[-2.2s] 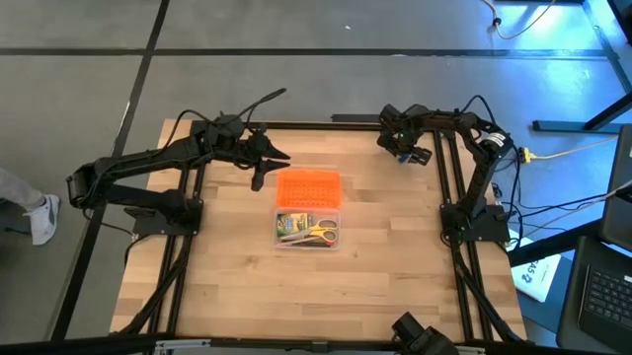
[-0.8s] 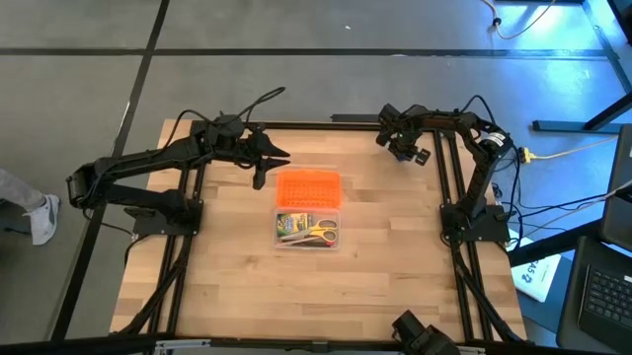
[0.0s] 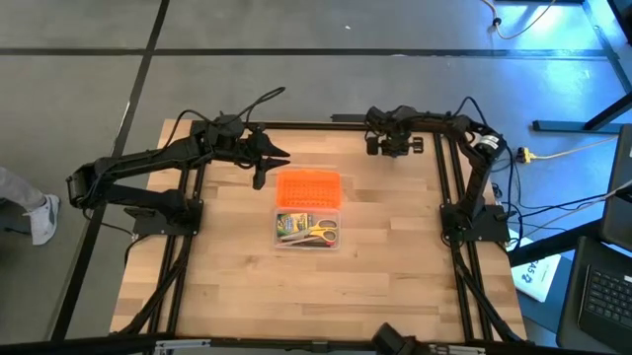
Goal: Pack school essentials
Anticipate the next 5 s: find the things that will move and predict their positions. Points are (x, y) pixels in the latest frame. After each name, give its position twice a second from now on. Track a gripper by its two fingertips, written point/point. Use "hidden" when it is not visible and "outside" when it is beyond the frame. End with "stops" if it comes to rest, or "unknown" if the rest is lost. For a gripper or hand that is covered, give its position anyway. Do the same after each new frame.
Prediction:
robot's left gripper: (290, 156)/(290, 162) (285, 159)/(285, 164) (271, 164)/(271, 170) (273, 184)/(272, 189) (273, 191)/(271, 197) (273, 191)/(271, 197) (270, 181)/(270, 187) (265, 183)/(267, 187) (263, 187)/(266, 190) (265, 200)/(268, 203) (271, 216)/(272, 220)
robot's right gripper: (393, 154)/(399, 154) (364, 160)/(368, 156) (327, 200)/(327, 193) (317, 219)/(316, 213) (318, 224)/(318, 218) (319, 223)/(318, 215) (318, 214)/(320, 202) (336, 168)/(341, 158) (357, 180)/(361, 172) (347, 189)/(351, 181) (345, 186)/(349, 178)

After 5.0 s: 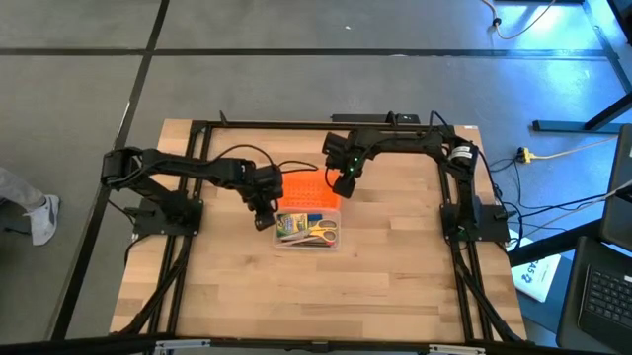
robot's left gripper: (271, 216)/(272, 220) (272, 218)/(274, 222) (274, 220)/(275, 224) (273, 219)/(275, 223) (275, 219)/(277, 223) (277, 219)/(278, 223) (277, 220)/(278, 224) (276, 214)/(278, 218) (255, 198)/(258, 202) (258, 192)/(261, 195) (260, 187)/(263, 190)
robot's right gripper: (345, 186)/(349, 178) (343, 194)/(347, 187) (337, 190)/(340, 182) (335, 182)/(337, 173) (337, 186)/(337, 177) (332, 185)/(332, 176) (328, 184)/(326, 176) stops

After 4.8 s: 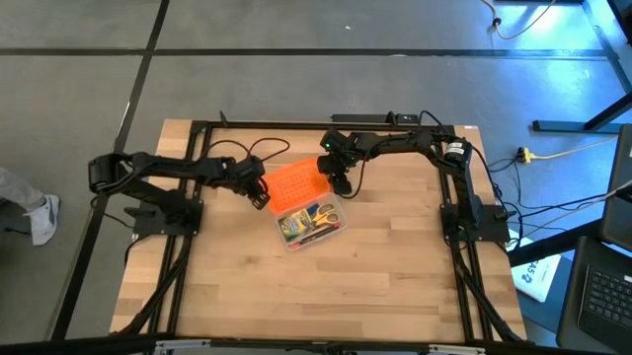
small blue eraser: (312, 209) (313, 208) (315, 207) (321, 207) (325, 209) (326, 209) (327, 208) (328, 209) (328, 209) (328, 209) hidden
clear pencil box with orange lid: (304, 204) (304, 203) (306, 202) (311, 201) (315, 204) (316, 204) (319, 206) (322, 210) (323, 214) (326, 217) (328, 222)
robot's left gripper: (259, 189)/(262, 192) (262, 186)/(265, 189) (265, 184)/(267, 188) (269, 184)/(271, 188) (272, 189)/(273, 194) (274, 186)/(274, 191) (278, 187)/(279, 193) (283, 198)/(283, 204) (284, 208)/(283, 214) (291, 218)/(289, 224) (296, 209)/(296, 214)
robot's right gripper: (326, 182)/(325, 173) (327, 182)/(325, 173) (328, 177)/(327, 169) (331, 170)/(330, 162) (330, 168)/(329, 159) (332, 165)/(330, 156) (335, 161)/(334, 151) (342, 171)/(340, 162) (351, 178)/(348, 168) (356, 174)/(355, 164) (353, 183)/(353, 173)

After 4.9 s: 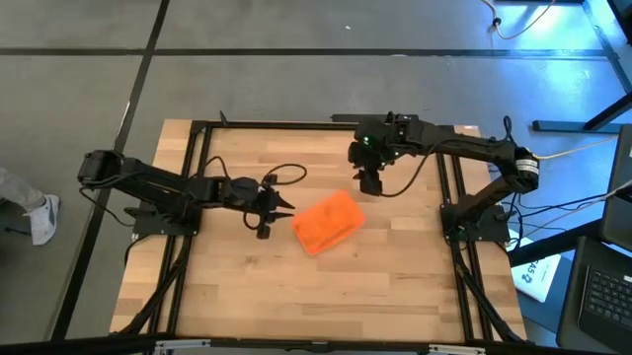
robot's left gripper: (295, 210)/(294, 216) (297, 217)/(296, 222) (297, 228)/(297, 229) (298, 232)/(298, 232) (298, 225)/(298, 225) (298, 210)/(298, 210) (286, 194)/(286, 194) (249, 174)/(249, 174) (220, 165)/(220, 165) (223, 167)/(223, 167) (237, 178)/(237, 178)
robot's right gripper: (354, 178)/(354, 168) (349, 200)/(349, 190) (342, 210)/(342, 210) (346, 217)/(346, 217) (350, 220)/(350, 220) (348, 221)/(348, 221) (342, 200)/(342, 200) (374, 178)/(374, 178) (394, 181)/(394, 181) (407, 182)/(407, 182) (397, 186)/(397, 186)

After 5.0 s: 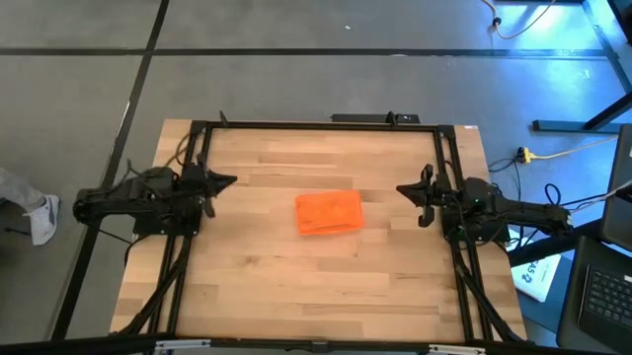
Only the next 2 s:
robot's left gripper: (237, 178)/(237, 178) (249, 187)/(249, 187) (248, 182)/(248, 182) stops

